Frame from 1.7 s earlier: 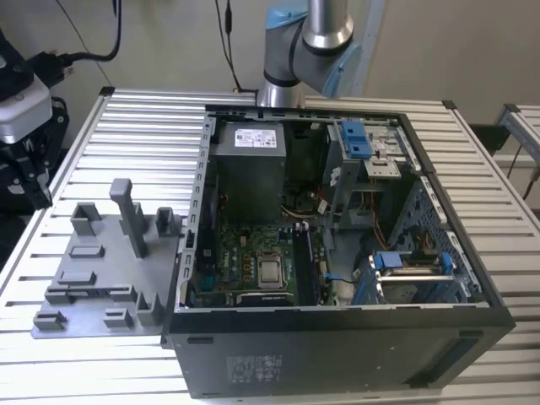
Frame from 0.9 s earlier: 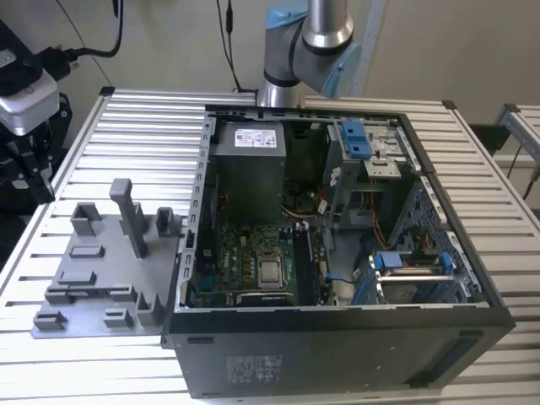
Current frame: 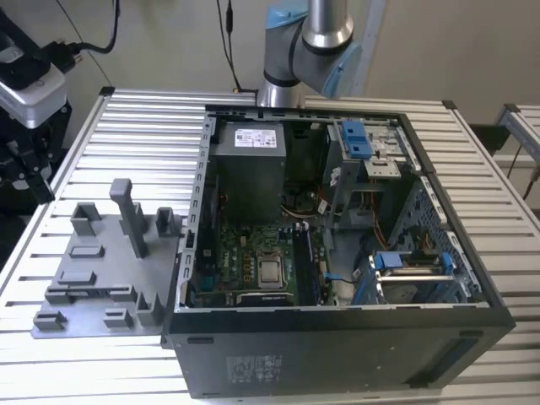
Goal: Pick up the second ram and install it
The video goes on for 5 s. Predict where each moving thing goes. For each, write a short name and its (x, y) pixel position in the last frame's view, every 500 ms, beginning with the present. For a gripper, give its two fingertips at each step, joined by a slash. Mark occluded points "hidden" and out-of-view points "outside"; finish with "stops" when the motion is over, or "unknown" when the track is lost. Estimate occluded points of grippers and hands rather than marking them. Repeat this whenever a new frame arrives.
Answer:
black robot gripper: (44, 203)/(51, 200) (44, 203)/(52, 199) (45, 204)/(52, 199) (46, 204)/(53, 199) (47, 204)/(54, 199) (49, 202)/(55, 197) (51, 200)/(57, 194) stops

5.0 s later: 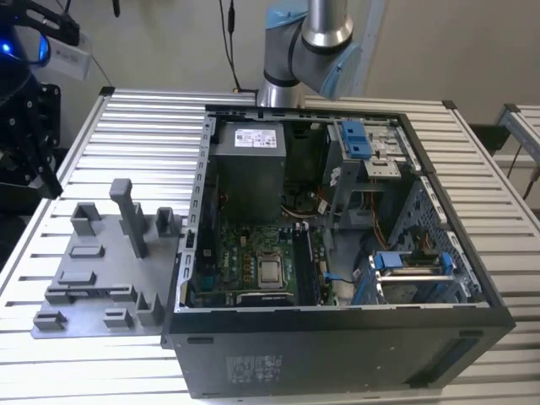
black robot gripper: (53, 198)/(60, 192) (53, 198)/(60, 192) (53, 198)/(60, 192) (53, 198)/(60, 192) (52, 200)/(61, 192) (51, 202)/(61, 190) (49, 205)/(62, 188) (47, 206)/(62, 186) (46, 208)/(62, 185) stops

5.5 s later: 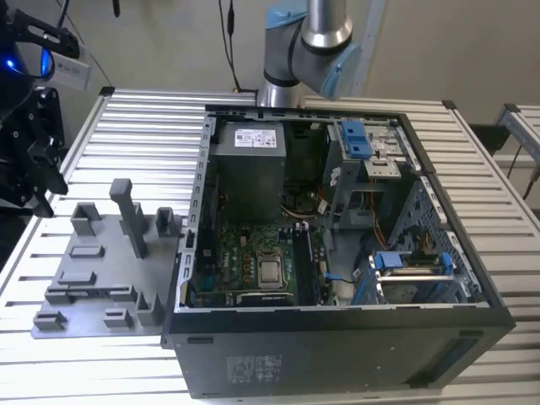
black robot gripper: (47, 217)/(63, 193) (50, 221)/(65, 197) (52, 224)/(67, 200) (55, 227)/(69, 203) (57, 229)/(71, 206) (59, 232)/(73, 209) (61, 235)/(74, 211) (62, 237)/(75, 213) (64, 239)/(76, 216) (64, 242)/(76, 219) (65, 246)/(77, 222)

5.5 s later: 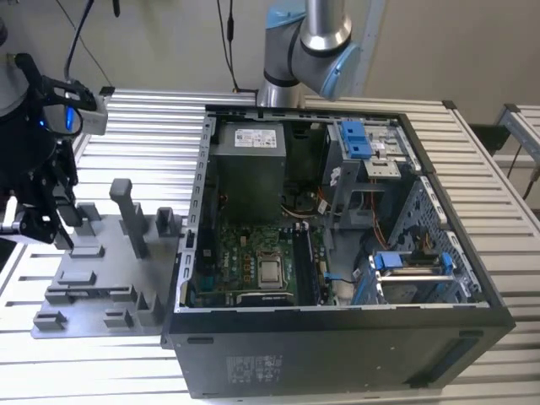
black robot gripper: (66, 249)/(77, 225) (68, 254)/(78, 230) (69, 258)/(80, 235) (71, 263)/(81, 240) (72, 267)/(82, 244) (73, 271)/(82, 248) (74, 274)/(84, 251) (75, 275)/(84, 252) (75, 276)/(85, 253) stops

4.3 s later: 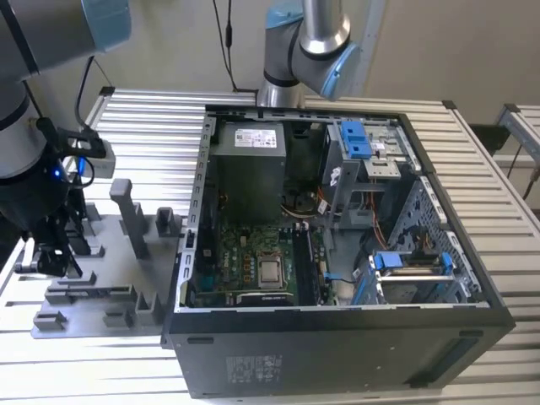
black robot gripper: (76, 277)/(85, 254) (76, 278)/(85, 256) (77, 281)/(86, 258) (79, 284)/(87, 261) (80, 287)/(88, 265) (81, 290)/(89, 268) (83, 293)/(90, 271) (84, 294)/(91, 273) (84, 296)/(91, 275) (84, 298)/(90, 277) (85, 300)/(92, 279)

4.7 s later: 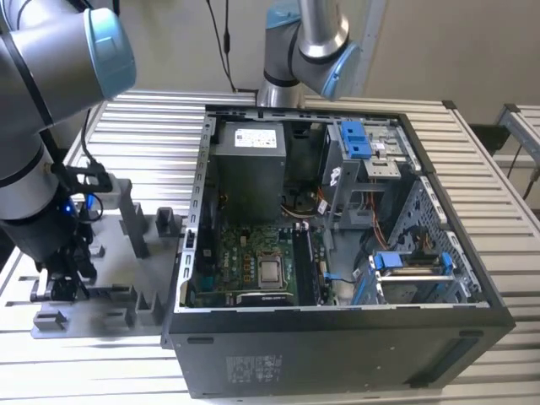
black robot gripper: (84, 299)/(90, 278) (85, 301)/(93, 280) (86, 302)/(94, 281) (87, 303)/(94, 282) (88, 300)/(94, 285) (89, 297)/(93, 287) stops

